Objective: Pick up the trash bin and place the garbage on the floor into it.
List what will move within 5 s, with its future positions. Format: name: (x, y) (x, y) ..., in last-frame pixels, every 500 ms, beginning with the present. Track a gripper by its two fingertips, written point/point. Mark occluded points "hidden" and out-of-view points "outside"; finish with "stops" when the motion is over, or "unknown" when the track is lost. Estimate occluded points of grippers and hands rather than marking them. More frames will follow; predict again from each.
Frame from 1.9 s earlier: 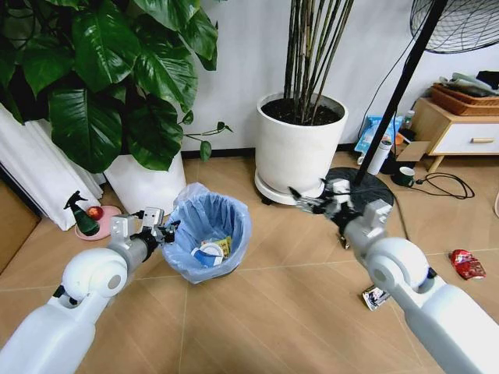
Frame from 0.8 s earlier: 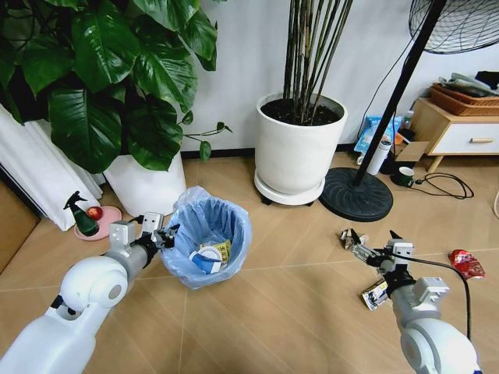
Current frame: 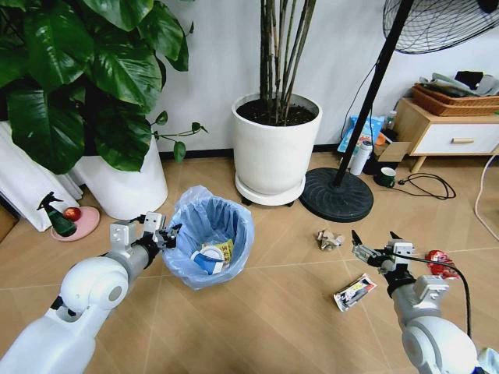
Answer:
black and white snack wrapper: (355, 292) (330, 293) (318, 294) (317, 295) (318, 295) (318, 296) (319, 297) (321, 296) (323, 296) (333, 282) (345, 237)
crumpled brown paper: (330, 240) (309, 241) (298, 242) stops
light blue face mask: (493, 364) hidden hidden (451, 366) (451, 366) (451, 366) (451, 366) (451, 366) (451, 366) (451, 366) hidden
robot's right gripper: (388, 232)/(354, 231) (392, 236)/(358, 235) (390, 256)/(359, 253) (372, 271)/(345, 265) (347, 288)/(324, 276) (336, 291)/(314, 280) (336, 294)/(313, 284) (331, 291)/(318, 286) (326, 292)/(323, 291) (330, 280)/(330, 279) (342, 238)/(342, 238)

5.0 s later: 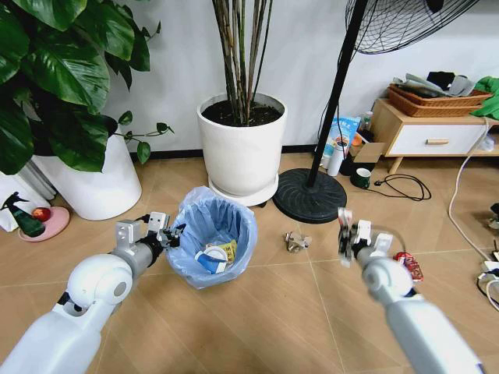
black and white snack wrapper: (345, 237) (303, 187) (238, 187) (211, 199) (212, 218) (214, 238) stops
robot's right gripper: (342, 238)/(342, 238) (304, 167)/(304, 167) (226, 165)/(226, 165) (207, 187)/(203, 190) (222, 179)/(204, 192) (317, 193)/(294, 197) (315, 240)/(295, 244) (303, 244)/(283, 246) (302, 242)/(289, 244) (298, 244)/(296, 245) (298, 244)/(298, 244)

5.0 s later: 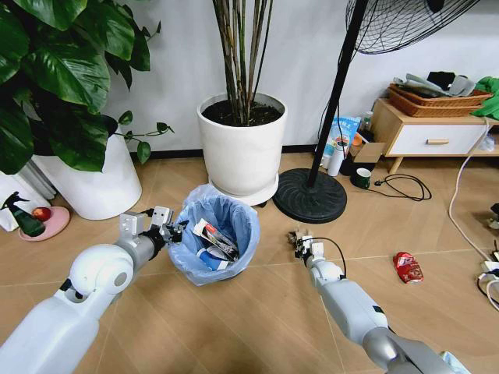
crumpled brown paper: (300, 237) (299, 199) (257, 177) (226, 180) (210, 209) (217, 236) (220, 251) stops
robot's right gripper: (298, 244)/(298, 244) (297, 214)/(297, 214) (287, 171)/(287, 171) (225, 197)/(225, 197) (222, 214)/(217, 219) (232, 204)/(215, 221) (272, 177)/(247, 191) (327, 186)/(299, 192) (379, 214)/(347, 218) (386, 232)/(353, 233) (384, 231)/(351, 232)

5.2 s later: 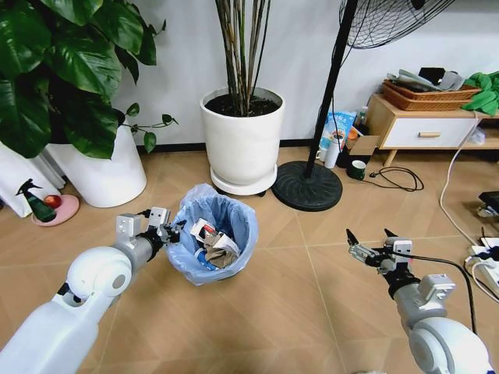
light blue face mask: hidden hidden hidden (367, 298) (352, 298) (353, 298) (353, 298) (353, 298) (351, 300) (349, 299) (357, 257)
crumpled white tissue: hidden (363, 346) (345, 336) (307, 337) (289, 338) stops
robot's right gripper: (383, 230)/(350, 231) (378, 231)/(346, 232) (376, 233)/(344, 233) (375, 234)/(344, 234) (378, 244)/(347, 244) (393, 285)/(365, 283) (373, 291)/(349, 292) (363, 295)/(347, 296) (353, 296)/(351, 296) (351, 296)/(351, 296) (359, 270)/(359, 270)

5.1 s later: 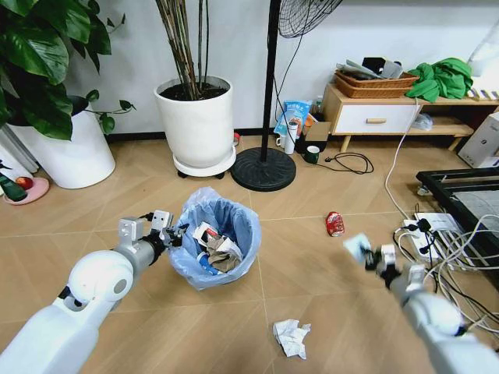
light blue face mask: (359, 249) (299, 201) (239, 205) (222, 228) (228, 245) (225, 243) (221, 242) (224, 242) stops
robot's right gripper: (361, 257)/(361, 257) (310, 184)/(310, 184) (234, 196)/(234, 196) (224, 212)/(219, 219) (237, 199)/(220, 218) (280, 188)/(259, 209) (316, 226)/(301, 253) (316, 287)/(308, 317) (305, 305)/(298, 333) (298, 315)/(292, 344) (293, 321)/(288, 345)

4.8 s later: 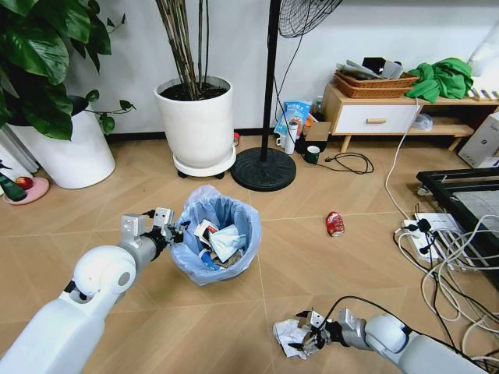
crumpled white tissue: (292, 338) (287, 339) (287, 333) (293, 295) (291, 217) (244, 187) (219, 206) (213, 241) (209, 244) stops
robot's right gripper: (297, 318)/(291, 345) (289, 328)/(285, 346) (288, 333)/(288, 335) (295, 304)/(295, 305) (306, 214)/(306, 214) (263, 164)/(263, 164) (224, 212)/(223, 214) (229, 205)/(219, 222) (261, 172)/(239, 190) (334, 180)/(306, 186) (374, 210)/(344, 214)

